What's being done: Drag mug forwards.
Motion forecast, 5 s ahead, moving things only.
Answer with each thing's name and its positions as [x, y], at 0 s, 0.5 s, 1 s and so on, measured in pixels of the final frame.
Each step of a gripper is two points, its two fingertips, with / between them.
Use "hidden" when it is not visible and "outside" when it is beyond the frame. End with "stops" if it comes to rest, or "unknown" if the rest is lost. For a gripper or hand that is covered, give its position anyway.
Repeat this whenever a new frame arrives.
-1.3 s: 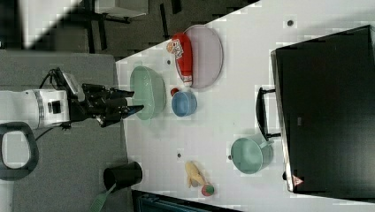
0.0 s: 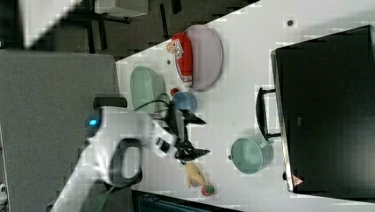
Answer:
green mug: [251, 155] [251, 155] [252, 155] [249, 146] [243, 129] [239, 111] [240, 88] [240, 70] [238, 61] stops
black robot gripper: [206, 123]/[211, 151] [239, 127]/[237, 153] [248, 134]/[246, 151] [249, 126]/[247, 138] [245, 108]/[244, 117] [242, 90]/[241, 96] [241, 66]/[241, 72] [237, 48]/[238, 58] [227, 37]/[231, 57] [200, 60]/[207, 84] [164, 94]/[173, 122]

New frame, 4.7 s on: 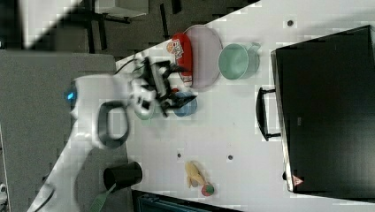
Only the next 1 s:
black robot gripper: [189, 70]/[197, 97] [151, 107]/[161, 136] [138, 123]/[150, 152]

